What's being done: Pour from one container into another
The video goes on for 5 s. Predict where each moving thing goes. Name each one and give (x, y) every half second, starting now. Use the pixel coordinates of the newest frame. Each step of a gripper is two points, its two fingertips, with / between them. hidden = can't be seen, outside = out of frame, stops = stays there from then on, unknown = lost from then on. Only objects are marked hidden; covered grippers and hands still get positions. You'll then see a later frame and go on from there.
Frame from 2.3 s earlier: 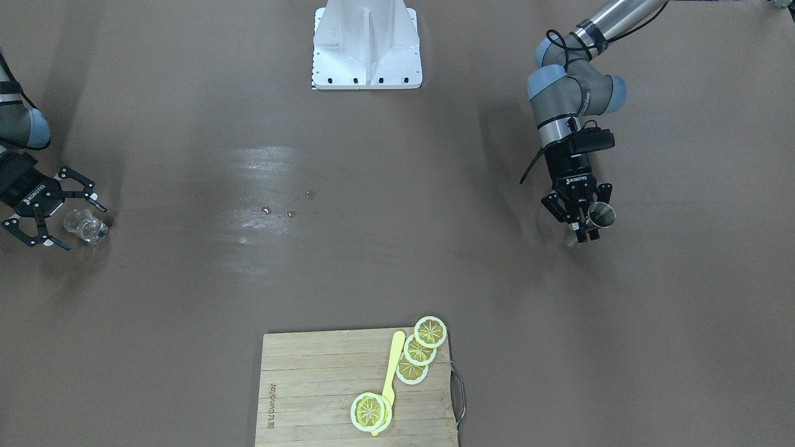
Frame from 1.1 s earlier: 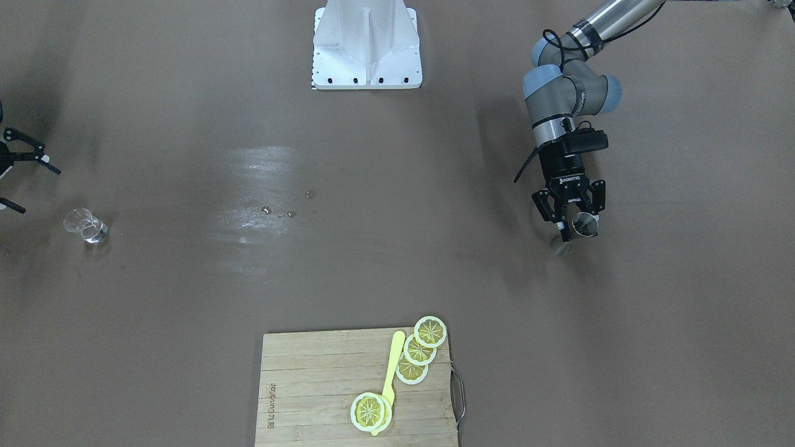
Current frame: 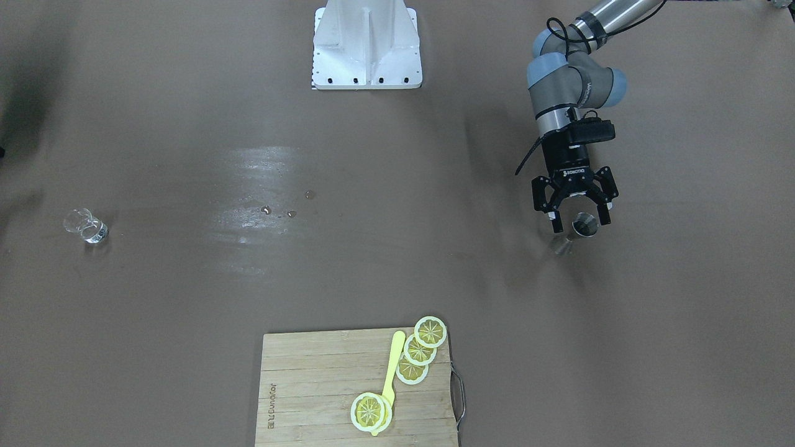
robot's left gripper: (604, 226)/(561, 233) (614, 218)/(567, 224) (613, 224)/(561, 226) (574, 238)/(519, 237) (523, 234)/(472, 231) (509, 219)/(459, 217) (533, 210)/(480, 213) (581, 227)/(527, 229) (684, 234)/(627, 224) outside/(748, 196) outside/(785, 154)
robot's right gripper: (2, 152)/outside outside outside outside outside outside outside outside outside outside outside

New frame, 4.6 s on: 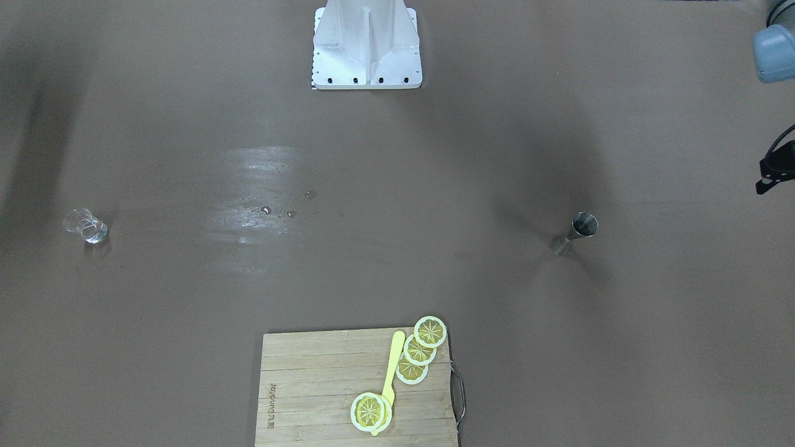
robot's left gripper: outside/(758, 191) outside/(786, 150) outside outside outside stops

